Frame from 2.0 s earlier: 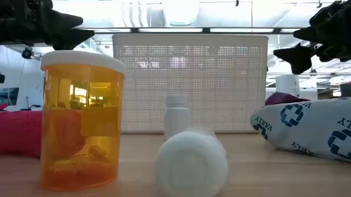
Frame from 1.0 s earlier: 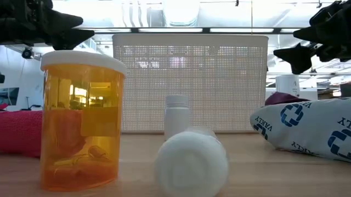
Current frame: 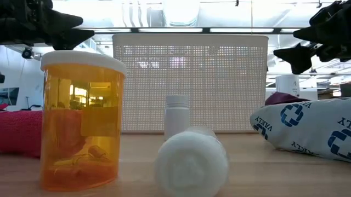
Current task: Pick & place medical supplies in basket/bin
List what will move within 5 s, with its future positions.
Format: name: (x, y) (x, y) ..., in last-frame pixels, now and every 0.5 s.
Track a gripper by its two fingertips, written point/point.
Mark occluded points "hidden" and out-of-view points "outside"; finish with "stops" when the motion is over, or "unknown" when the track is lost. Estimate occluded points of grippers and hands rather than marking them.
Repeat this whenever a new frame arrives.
robot's left gripper: (93, 33)/(84, 23) (93, 33)/(84, 23) (93, 33)/(84, 23) (93, 33)/(84, 23) (93, 33)/(84, 23) (93, 33)/(84, 23) (93, 33)/(84, 23) (93, 25)/outside (93, 22)/outside (98, 23)/outside (74, 55)/(85, 46)
robot's right gripper: (292, 36)/(273, 54) (292, 36)/(273, 54) (292, 36)/(273, 54) (292, 36)/(273, 54) (292, 36)/(273, 54) (292, 36)/(273, 54) (292, 35)/(273, 53) outside/(275, 22) outside/(277, 23) outside/(277, 22) (265, 49)/(274, 69)

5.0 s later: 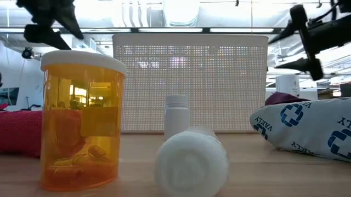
pink bandage roll: hidden hidden hidden hidden hidden hidden (98, 92) (116, 65) (140, 32) hidden hidden
robot's left gripper: (74, 55)/(85, 46) (67, 95)/(76, 96) (75, 107)/(79, 105) (83, 110)/(89, 107) (83, 117)/(86, 116) (95, 94)/(95, 94) (94, 90)/(94, 90) (110, 28)/(110, 28) (139, 22)/(140, 21) (135, 15)/(140, 5) (93, 22)/(93, 11)
robot's right gripper: (265, 49)/(274, 69) (281, 56)/(299, 68) (283, 60)/(301, 71) stops

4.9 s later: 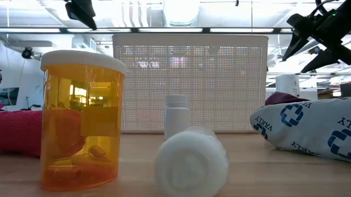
robot's left gripper: (93, 23)/(93, 13) (92, 23)/(91, 12) (74, 39)/(71, 27) (79, 58)/(76, 48) (68, 71)/(62, 64) (70, 62)/(66, 54) (70, 60)/(68, 52) (72, 59)/(69, 51) (71, 59)/(70, 51) (68, 54)/(68, 44) (69, 54)/(63, 40)
robot's right gripper: (282, 61)/(301, 72) (283, 62)/(301, 73) (313, 69)/(327, 86) outside outside outside outside (340, 56)/(349, 65) outside (197, 30)/(208, 35) (232, 8)/(242, 17)

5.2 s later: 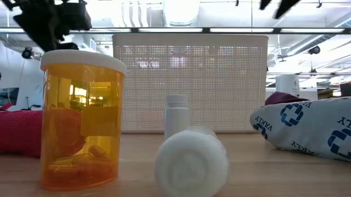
small white pill bottle: (177, 119) (177, 119) (179, 119) (180, 119) (180, 119) (179, 119) (213, 9) (167, 10) hidden hidden hidden
robot's left gripper: (64, 65)/(51, 50) (100, 53)/(85, 40) (157, 88)/(160, 82) (171, 109)/(182, 109) (171, 118)/(183, 118) (179, 115)/(188, 114) (209, 4)/outside (163, 12)/(169, 9) (152, 47)/(159, 45) outside outside
robot's right gripper: (263, 10)/(277, 19) (340, 15)/outside outside outside outside outside outside (331, 11)/(336, 29) (265, 10)/(277, 29) (307, 17)/(309, 39) outside

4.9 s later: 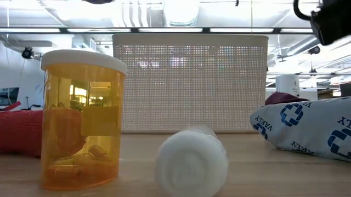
white Vakly package with blue logos: (310, 128) (310, 128) (297, 132) (288, 124) (279, 112) hidden (202, 34) hidden hidden hidden hidden
robot's left gripper: outside (163, 32)/outside (189, 79)/(225, 35) (194, 123)/(233, 88) (199, 98)/(227, 72) (184, 10)/outside outside outside (30, 29)/(42, 20) outside outside
robot's right gripper: outside outside outside (293, 60)/(290, 128) (258, 57)/(262, 112) (251, 12)/(250, 34) outside/(210, 1) (193, 35)/(203, 44) outside/(216, 13) (254, 4)/(256, 29) (274, 16)/(274, 46)

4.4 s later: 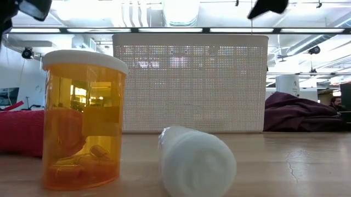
orange pill bottle with white cap: (83, 120) (83, 120) (83, 120) (94, 116) (100, 111) stops
red bandage roll: (37, 133) (40, 133) (42, 133) (59, 136) (65, 141) stops
blue first aid kit: hidden hidden hidden (52, 129) (88, 130) (88, 130) (99, 130) (122, 123) (140, 116) (147, 100) (160, 66)
robot's left gripper: outside outside outside (0, 126)/(0, 126) (56, 121)/(56, 121) (43, 120)/(43, 120) (60, 134)/(60, 134) (71, 128)/(71, 128) (108, 99)/(108, 99) (107, 84)/(107, 84) (115, 71)/(115, 71)
robot's right gripper: outside/(249, 20) (273, 16)/(273, 44) (272, 14)/(273, 46) (267, 2)/(268, 38) outside/(271, 39) (219, 51)/(243, 95) (164, 81)/(197, 127) (158, 107)/(192, 146) (154, 106)/(186, 142) (153, 73)/(175, 105) (166, 39)/(174, 61)

